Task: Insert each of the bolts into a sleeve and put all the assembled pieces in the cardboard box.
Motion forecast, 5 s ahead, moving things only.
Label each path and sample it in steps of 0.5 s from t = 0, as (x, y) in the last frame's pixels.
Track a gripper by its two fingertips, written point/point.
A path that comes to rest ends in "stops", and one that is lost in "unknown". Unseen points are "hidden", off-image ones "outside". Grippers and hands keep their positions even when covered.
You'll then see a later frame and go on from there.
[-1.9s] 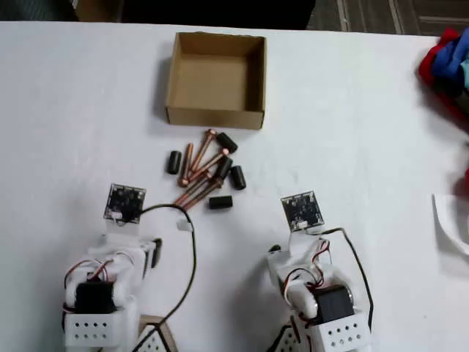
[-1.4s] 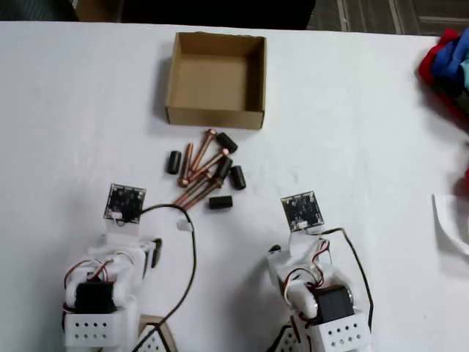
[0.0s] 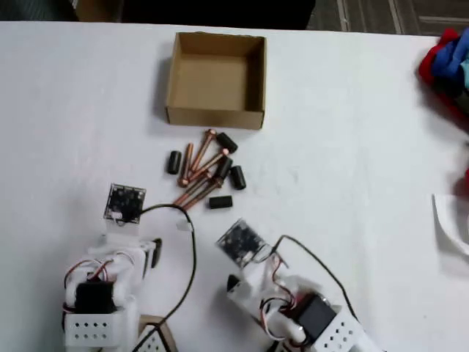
left gripper: (142, 267)/(153, 267) (142, 267)/(153, 267) (142, 267)/(153, 267) (142, 267)/(153, 267) (142, 267)/(153, 267) (142, 267)/(153, 267) (141, 266)/(152, 266) (140, 265)/(151, 265) (109, 208)/(119, 204) (124, 183)/(135, 182) (129, 170)/(142, 169)
right gripper: (232, 276)/(238, 270) (224, 285)/(230, 278) (244, 232)/(262, 229) (270, 200)/(295, 200) (277, 190)/(301, 189) (275, 174)/(299, 170) (272, 165)/(296, 161) (269, 161)/(293, 158) (248, 160)/(271, 155) (237, 157)/(260, 151) (228, 147)/(252, 140)

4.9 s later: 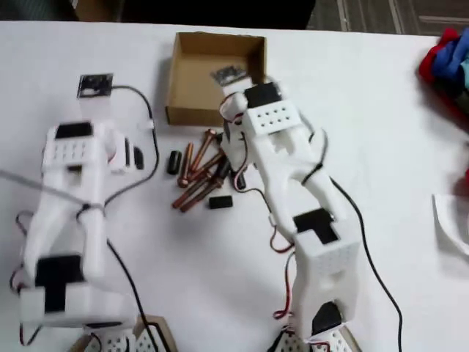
black sleeve: (237, 177) (237, 177) (237, 177) (237, 178) (243, 178) (276, 171) (310, 162) hidden hidden hidden hidden
black sleeve: (221, 202) (221, 202) (221, 202) (221, 202) (221, 202) (221, 202) (221, 202) (221, 199) (220, 194) stops
left gripper: (128, 169)/(141, 169) (134, 173)/(148, 172) (141, 176)/(155, 175) (144, 177)/(158, 177) (144, 177)/(158, 177) (163, 188)/(177, 191) (195, 203)/(211, 210) (197, 199)/(218, 209) (190, 191)/(216, 205) (185, 186)/(211, 199) (182, 185)/(206, 198)
right gripper: (228, 144)/(252, 137) (227, 159)/(249, 152) (225, 174)/(247, 166) (226, 180)/(244, 174) (235, 180)/(249, 175) (268, 172)/(282, 170) (311, 174)/(326, 174) (323, 191)/(338, 191) stops

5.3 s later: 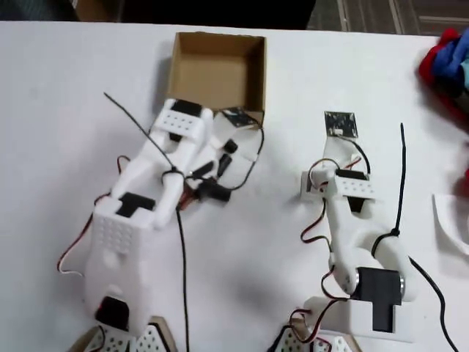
black sleeve: hidden hidden hidden hidden hidden hidden hidden hidden hidden (266, 170) (269, 159)
copper bolt: (194, 192) (186, 192) (178, 191) (176, 190) (177, 189) (178, 189) (180, 177) hidden hidden hidden (184, 100)
copper bolt: (188, 188) (181, 187) (174, 186) hidden hidden hidden hidden hidden hidden hidden hidden
left gripper: (180, 184)/(204, 197) (173, 184)/(193, 196) (166, 185)/(183, 195) (163, 186)/(184, 196) (169, 190)/(191, 201) (174, 190)/(187, 197) (177, 175)/(184, 178) (193, 161)/(201, 165) (186, 145)/(195, 150) (176, 131)/(184, 135) (177, 110)/(188, 111)
right gripper: (320, 189)/(334, 188) (320, 189)/(334, 188) (320, 189)/(334, 188) (320, 189)/(334, 188) (320, 189)/(334, 188) (320, 189)/(334, 188) (320, 189)/(334, 188) (320, 189)/(334, 188) (296, 189)/(310, 187) (267, 179)/(282, 176) (261, 159)/(277, 155)

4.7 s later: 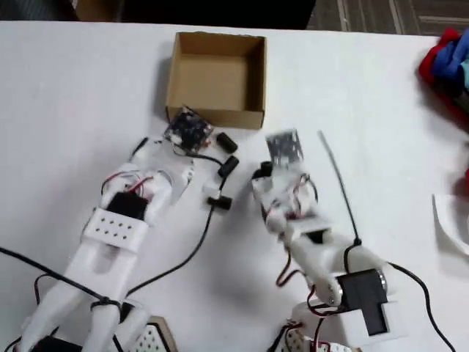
black sleeve: (266, 170) (271, 151) (271, 145) hidden hidden hidden hidden hidden hidden hidden (287, 145)
copper bolt: hidden (184, 100) (239, 84) (276, 97) (279, 100) (288, 106) (285, 106) (283, 118) (285, 122) (282, 133) (287, 142)
left gripper: (174, 125)/(183, 129) (178, 100)/(192, 99) (233, 82)/(248, 83) (269, 94)/(283, 98) (273, 98)/(286, 102) (282, 104)/(295, 109) (279, 104)/(292, 109) (276, 115)/(288, 121) (279, 120)/(290, 125) (272, 124)/(302, 145) (224, 96)/(266, 113)
right gripper: (258, 172)/(273, 169) (262, 150)/(279, 146) (264, 143)/(282, 139) (267, 142)/(285, 138) (269, 141)/(286, 138) (272, 141)/(289, 138) (273, 141)/(289, 139) (273, 143)/(290, 140) (276, 144)/(293, 141) (275, 145)/(292, 143) (279, 145)/(295, 144)

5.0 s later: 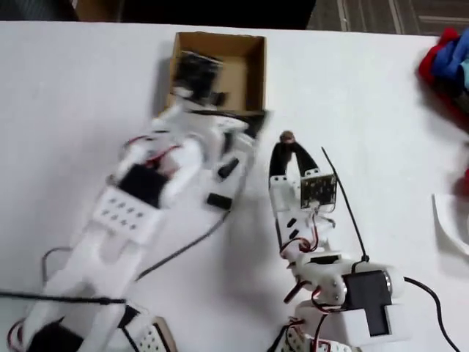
black sleeve: (287, 145) (279, 125) (262, 84) hidden hidden hidden hidden hidden hidden hidden hidden
copper bolt: (287, 142) (279, 123) (262, 82) (245, 55) (238, 70) (241, 77) (244, 77) (244, 76) (244, 76) hidden hidden
left gripper: (224, 96)/(266, 113) (152, 128)/(175, 136) (121, 152)/(142, 148) (125, 166)/(142, 166) (125, 166)/(142, 166) (125, 166)/(142, 166) (125, 166)/(142, 166) (125, 166)/(142, 166) (125, 166)/(142, 166) (125, 166)/(142, 166) (120, 165)/(143, 162)
right gripper: (279, 145)/(295, 144) (270, 128)/(287, 125) (255, 86)/(271, 83) (240, 56)/(255, 53) (232, 71)/(247, 67) (235, 77)/(249, 74) (237, 77)/(252, 74) (237, 77)/(253, 73) (239, 78)/(257, 74) (245, 79)/(265, 76) (236, 101)/(257, 96)

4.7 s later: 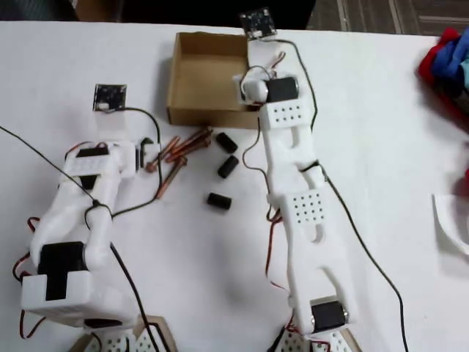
black sleeve: (219, 201) (219, 201) (219, 201) hidden hidden hidden hidden hidden hidden (332, 100) (359, 93)
left gripper: (125, 166)/(142, 166) (117, 165)/(144, 159) (105, 167)/(132, 158) (92, 170)/(111, 164) (92, 170)/(111, 164) (93, 170)/(112, 164) (95, 170)/(114, 164) (97, 170)/(116, 164) (121, 169)/(139, 166) (157, 166)/(175, 170) (170, 166)/(187, 172)
right gripper: (248, 79)/(268, 76) (228, 115)/(249, 110) (212, 164)/(232, 154) (207, 204)/(225, 191) (208, 206)/(225, 193) (213, 203)/(230, 190) (227, 184)/(244, 173) (242, 165)/(257, 156) (272, 135)/(288, 129) (322, 101)/(342, 100) (348, 90)/(369, 91)

